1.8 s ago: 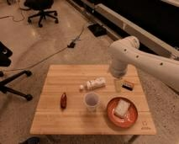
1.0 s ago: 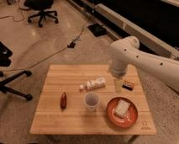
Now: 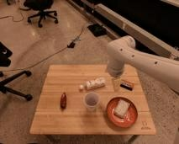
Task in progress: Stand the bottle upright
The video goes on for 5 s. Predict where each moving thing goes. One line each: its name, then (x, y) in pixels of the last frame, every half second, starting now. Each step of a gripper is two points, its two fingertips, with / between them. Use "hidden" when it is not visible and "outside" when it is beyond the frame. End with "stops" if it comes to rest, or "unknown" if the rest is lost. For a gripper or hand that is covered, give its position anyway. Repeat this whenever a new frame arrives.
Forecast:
robot's right gripper: (104, 73)/(114, 89) (101, 73)/(111, 88) (100, 73)/(110, 87) (97, 73)/(107, 87) (95, 72)/(105, 86) (92, 72)/(102, 86) (90, 72)/(99, 86) (89, 73)/(98, 87) (88, 73)/(96, 87) (88, 73)/(95, 88) (87, 73)/(94, 88)

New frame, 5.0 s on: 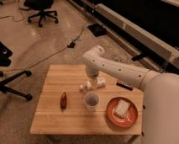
white plastic bottle: (94, 84) (94, 84) (94, 84) (94, 84) (94, 84) (94, 84) (94, 84) (94, 83) (93, 81) (91, 79) (91, 73)
robot's right gripper: (87, 73)/(94, 88) (87, 73)/(94, 88) (83, 76)/(92, 89) (83, 77)/(92, 90) (82, 79)/(92, 91) (83, 80)/(92, 90) (86, 82)/(92, 88) (89, 84)/(90, 85) (89, 82)/(89, 83) (87, 80)/(88, 81) (87, 74)/(88, 75)

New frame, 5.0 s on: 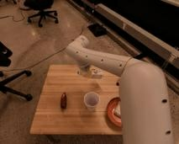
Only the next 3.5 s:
white plastic bottle: (91, 73) (92, 74) (93, 75) (95, 76) (97, 77) (98, 77) (99, 79) (99, 80)
robot's right gripper: (87, 74)/(88, 75) (88, 72)/(88, 73) (90, 74)/(90, 74) (92, 74)/(92, 75) (94, 74)/(94, 75) (96, 74)/(96, 75) (97, 72)/(97, 79) (98, 69)/(97, 84)

